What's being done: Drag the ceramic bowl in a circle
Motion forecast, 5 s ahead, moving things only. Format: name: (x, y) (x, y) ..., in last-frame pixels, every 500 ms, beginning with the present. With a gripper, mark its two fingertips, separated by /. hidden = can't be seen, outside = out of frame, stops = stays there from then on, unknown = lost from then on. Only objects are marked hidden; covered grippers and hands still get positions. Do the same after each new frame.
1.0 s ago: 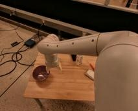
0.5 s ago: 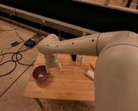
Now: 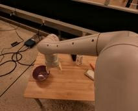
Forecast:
purple ceramic bowl: (41, 73) (41, 73) (41, 73) (41, 73) (41, 73) (41, 73) (43, 78) (47, 81) (55, 81) (63, 74) (57, 71)
robot's right gripper: (48, 73)/(62, 72) (48, 73)/(62, 72) (48, 74)/(62, 72) (48, 75)/(60, 72) (46, 75)/(57, 72) (48, 77)/(55, 75) (50, 80)/(54, 80) (55, 82)/(58, 82) (62, 82)/(66, 82) (70, 75)/(73, 75) (63, 71)/(66, 71)

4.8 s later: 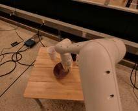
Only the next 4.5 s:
purple ceramic bowl: (61, 70) (50, 72) (42, 77) (46, 83) (56, 82) (66, 77) (63, 70) (54, 69) (46, 76) (45, 83)
robot's right gripper: (67, 72)/(70, 72) (56, 72)/(59, 72) (48, 79)/(51, 78) (53, 84)/(56, 83) (64, 81)/(67, 81) (72, 76)/(75, 76) (69, 70)/(72, 70) (59, 70)/(62, 69) (49, 77)/(52, 76) (52, 83)/(56, 83)

